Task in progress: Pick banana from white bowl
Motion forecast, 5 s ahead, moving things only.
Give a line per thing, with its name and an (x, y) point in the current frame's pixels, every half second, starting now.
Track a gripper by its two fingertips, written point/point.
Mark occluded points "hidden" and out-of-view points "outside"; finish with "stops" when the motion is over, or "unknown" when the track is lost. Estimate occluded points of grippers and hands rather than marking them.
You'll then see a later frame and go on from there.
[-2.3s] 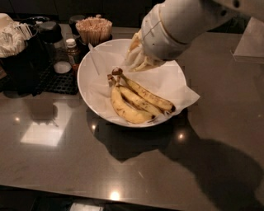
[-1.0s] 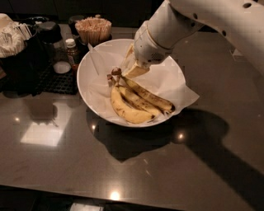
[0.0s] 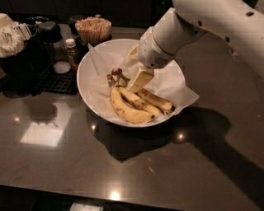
robot gripper: (129, 91)/(125, 65) (128, 88)/(126, 70) (127, 82)/(127, 78) (128, 81)/(127, 78) (127, 87)/(127, 73) (129, 93)/(128, 66) (129, 94)/(128, 66) (128, 92)/(127, 69) (127, 89)/(126, 73) (124, 87)/(124, 67) (123, 87)/(124, 66)

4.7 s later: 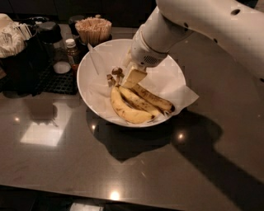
small spotted banana: (138, 101) (138, 101) (138, 101) (138, 101) (138, 101) (138, 101) (137, 101) (138, 101) (139, 103) (141, 105) (142, 107)
white bowl: (132, 83) (132, 83) (132, 83) (132, 83) (132, 83) (132, 83) (132, 83) (132, 83) (133, 84) (137, 86) (139, 88)
white paper liner: (138, 87) (138, 87) (138, 87) (138, 87) (138, 87) (137, 87) (137, 87) (137, 87) (139, 88) (141, 90) (142, 91)
robot gripper: (123, 87)/(124, 65) (124, 87)/(124, 67) (125, 88)/(125, 69) (124, 90)/(125, 72) (124, 91)/(125, 73) (124, 87)/(126, 76) (124, 86)/(126, 79) (126, 86)/(128, 79) (130, 84)/(132, 76) (133, 76)/(137, 66) (135, 68)/(139, 56)

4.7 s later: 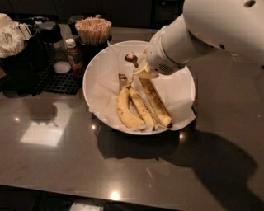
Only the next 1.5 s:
long spotted banana: (152, 94) (151, 89) (150, 84) (149, 80)
robot gripper: (134, 74)/(138, 63) (135, 65)/(140, 53) (137, 56)/(142, 43) (138, 49)/(143, 36)

